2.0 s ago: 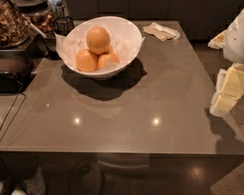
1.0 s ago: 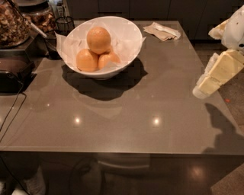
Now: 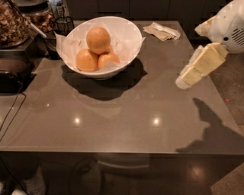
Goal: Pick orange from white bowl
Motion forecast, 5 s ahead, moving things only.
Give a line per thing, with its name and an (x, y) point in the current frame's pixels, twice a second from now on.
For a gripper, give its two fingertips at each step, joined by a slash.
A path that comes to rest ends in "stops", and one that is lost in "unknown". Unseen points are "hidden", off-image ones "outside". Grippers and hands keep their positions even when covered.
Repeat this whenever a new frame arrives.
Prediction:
robot gripper: (180, 84)/(196, 30) (165, 83)/(178, 29) (159, 83)/(170, 27) (148, 74)/(166, 24) (140, 63)/(161, 19) (135, 56)/(155, 15) (126, 51)/(147, 13) (114, 47)/(132, 10) (108, 46)/(124, 10) (103, 44)/(121, 10) (95, 40)/(115, 8)

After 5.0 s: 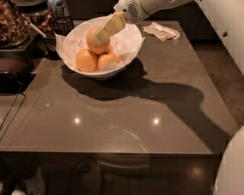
orange: (98, 40) (98, 40) (98, 40) (98, 40) (98, 40) (98, 40) (98, 40) (98, 40) (97, 39) (96, 35) (93, 30)
robot gripper: (95, 40)/(115, 8) (96, 42)/(116, 10) (91, 44)/(113, 14) (91, 45)/(113, 16) (89, 47)/(111, 18) (88, 49)/(108, 20) (87, 51)/(107, 23) (87, 49)/(100, 28) (87, 46)/(97, 30) (85, 41)/(95, 26) (82, 37)/(91, 20)

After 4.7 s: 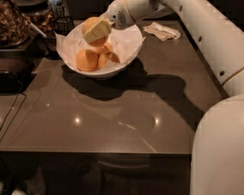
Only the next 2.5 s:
orange: (95, 32) (92, 29) (89, 29) (88, 30) (90, 35) (93, 42)
robot gripper: (85, 38)/(94, 22) (81, 36)/(90, 20) (78, 35)/(87, 18) (75, 36)/(86, 19) (76, 41)/(86, 23) (77, 48)/(89, 29)

